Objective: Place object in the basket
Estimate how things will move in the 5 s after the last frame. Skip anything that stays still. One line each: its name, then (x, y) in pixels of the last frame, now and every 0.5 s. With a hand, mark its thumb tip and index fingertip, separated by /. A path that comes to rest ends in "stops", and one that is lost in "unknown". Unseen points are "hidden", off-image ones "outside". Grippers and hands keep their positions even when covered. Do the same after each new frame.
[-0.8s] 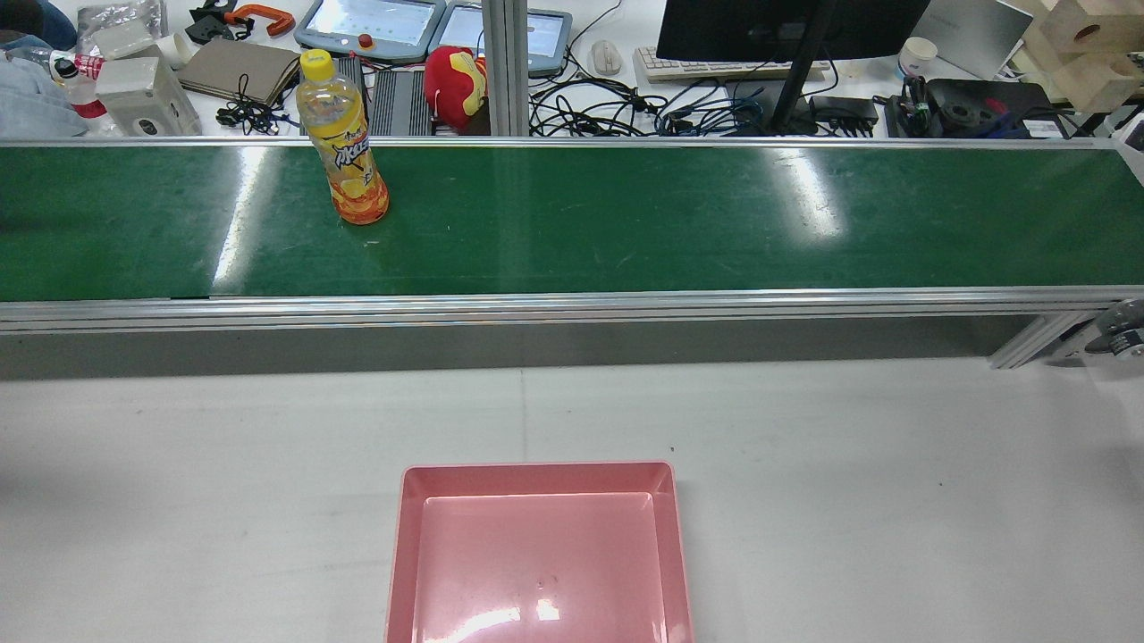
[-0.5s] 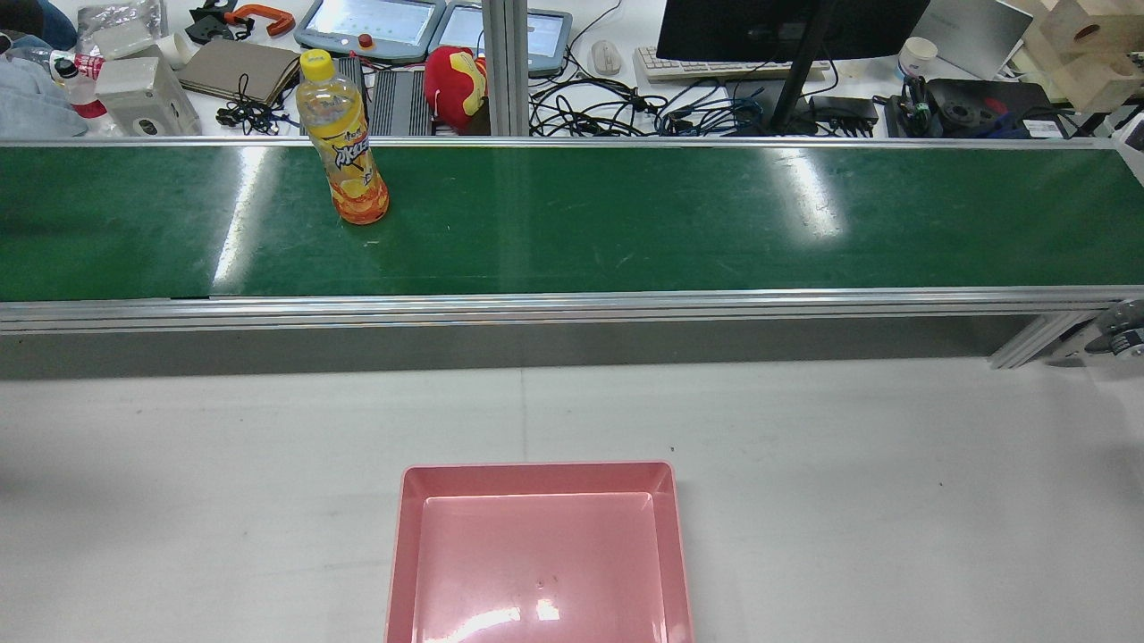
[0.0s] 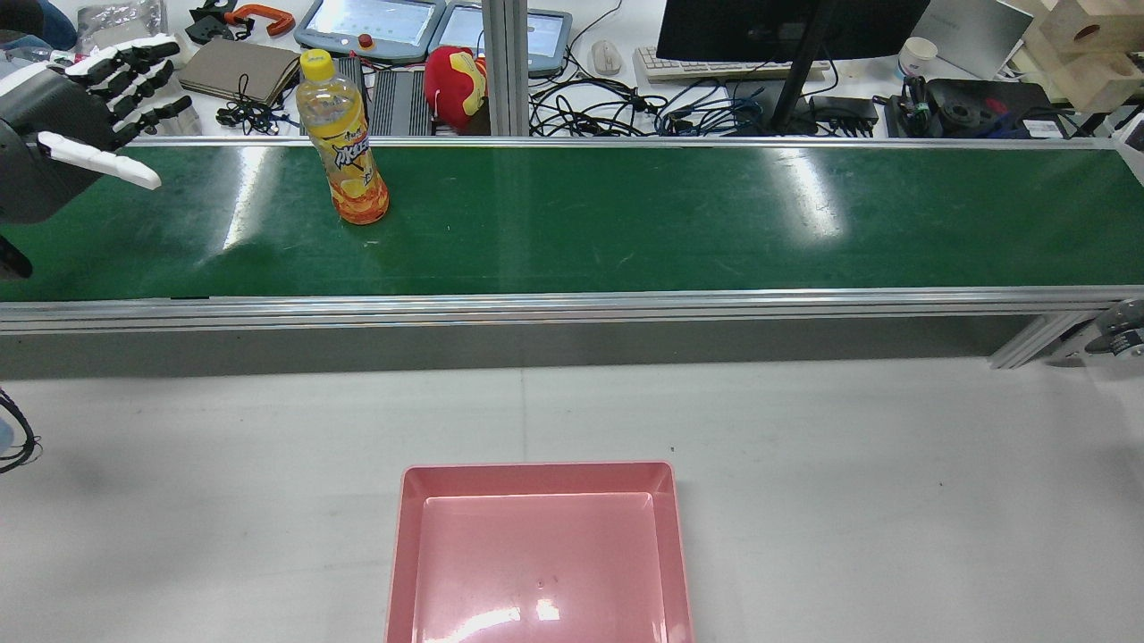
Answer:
orange drink bottle with yellow cap: (343, 143) (343, 143) (343, 143) (343, 143) (345, 142) (348, 141) (349, 140) (355, 138) (440, 182) (531, 359) (527, 468)
left robot hand: (157, 180)/(177, 46) (249, 179)/(259, 58) (296, 161)/(304, 51) (328, 181)/(328, 78) (350, 181)/(351, 86) (369, 175)/(373, 88) (377, 170)/(381, 113) (382, 165)/(387, 147) (456, 214)/(465, 200) (547, 402)/(556, 386) (539, 511)/(549, 496)

